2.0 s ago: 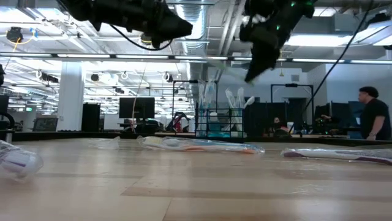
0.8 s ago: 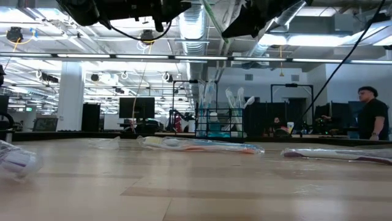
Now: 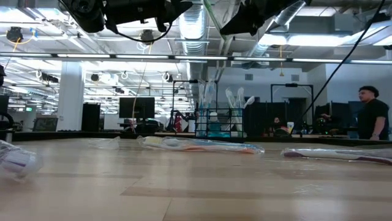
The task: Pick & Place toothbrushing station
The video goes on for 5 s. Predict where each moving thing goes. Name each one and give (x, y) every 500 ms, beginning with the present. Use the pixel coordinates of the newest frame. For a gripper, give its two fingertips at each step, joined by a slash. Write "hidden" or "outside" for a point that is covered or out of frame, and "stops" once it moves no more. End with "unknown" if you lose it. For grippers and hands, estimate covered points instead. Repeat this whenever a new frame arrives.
green toothbrush in plastic wrapper: (212, 14) (212, 14) (212, 14) (212, 15) (211, 28) (205, 51) (202, 70) (200, 87) (201, 95) (201, 102) (201, 105)
robot's left gripper: (192, 4)/outside outside outside outside (200, 3)/(200, 3) (199, 29)/(199, 29) (199, 55)/(199, 55) (200, 67)/(200, 67) (200, 75)/(201, 75) (202, 90)/(203, 90) (201, 94)/(202, 94)

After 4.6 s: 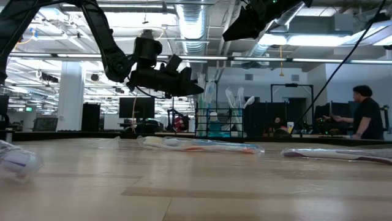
robot's left gripper: (202, 91)/(203, 91) (201, 94)/(202, 93) (199, 94)/(202, 93) (194, 87)/(198, 85) (185, 88)/(189, 86) (180, 95)/(181, 92) (173, 100)/(169, 95) (151, 122)/(146, 118) (143, 132)/(137, 130) (143, 140)/(135, 139) (147, 144)/(141, 144)

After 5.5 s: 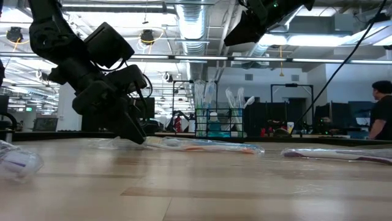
orange toothbrush in plastic wrapper: (200, 146) (204, 146) (212, 122) (204, 106) (214, 71) (217, 56) (207, 65) (205, 66) (207, 67) (209, 68) (212, 69)
robot's left gripper: (147, 143)/(142, 142) (147, 149)/(147, 149) (157, 121)/(157, 121) (170, 80)/(170, 80) (189, 41)/(189, 41) (194, 25)/(194, 25) (191, 32)/(191, 32) (191, 32)/(191, 32) (191, 32)/(191, 32) (188, 33)/(188, 34) (183, 34)/(184, 36)
robot's right gripper: (225, 42)/(225, 45) (225, 42)/(225, 45) (225, 42)/(225, 44) (224, 35)/(224, 39) (225, 34)/(225, 39) (212, 41)/(211, 46) (205, 38)/(204, 43) (194, 47)/(194, 52) (195, 47)/(195, 49) (195, 47)/(195, 48) (201, 52)/(201, 52)

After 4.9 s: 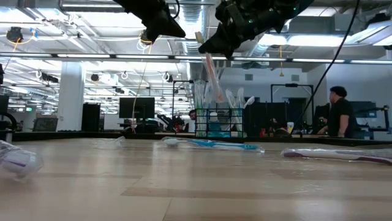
orange toothbrush in plastic wrapper: (211, 69) (223, 74) (232, 75) (234, 81) (235, 89) (235, 96) (235, 100) (235, 103) stops
robot's right gripper: (199, 50)/(199, 50) (209, 54)/(209, 54) (228, 53)/(228, 53) (232, 63)/(232, 63) (235, 67)/(235, 67) (229, 81)/(229, 81) (229, 87)/(229, 87) (229, 87)/(230, 89) (233, 88)/(233, 91) (234, 90)/(234, 93) (232, 85)/(233, 91)

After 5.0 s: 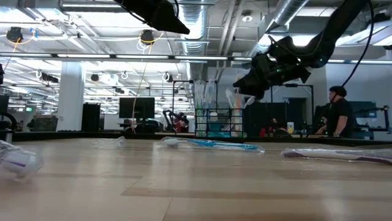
robot's left gripper: (188, 32)/(188, 32) (188, 32)/(188, 32) (188, 32)/(188, 32) (188, 32)/(188, 32) (188, 32)/(188, 32) (188, 32)/(188, 32) (188, 32)/(188, 32) (190, 23)/(190, 23) (184, 30)/(184, 30) (184, 24)/(184, 23) (184, 22)/(184, 21)
robot's right gripper: (232, 85)/(233, 91) (232, 89)/(233, 92) (231, 89)/(231, 91) (230, 80)/(230, 88) (235, 58)/(235, 65) (273, 53)/(272, 63) (312, 51)/(310, 58) (354, 38)/(348, 45) outside/(386, 30) outside outside

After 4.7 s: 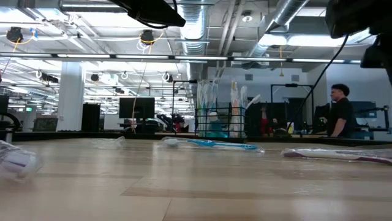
purple toothbrush in plastic wrapper: (346, 155) (346, 155) (346, 155) (341, 144) (333, 125) (325, 107) (256, 59) (214, 41) (192, 23) (184, 6) (183, 3)
robot's left gripper: (184, 24)/(184, 23) (185, 22)/(185, 21) (185, 22)/(185, 21) (185, 21)/(185, 21) (185, 21)/(185, 21) (185, 21)/(185, 20) (185, 19)/(185, 19) (186, 12)/(185, 13) (184, 8)/(180, 21) (185, 3)/(179, 21) (183, 3)/(180, 13)
robot's right gripper: outside outside outside outside outside (371, 107)/(371, 107) (272, 57)/(272, 57) (233, 48)/(233, 48) (202, 29)/(202, 29) (185, 6)/(185, 6) (182, 5)/(182, 5)

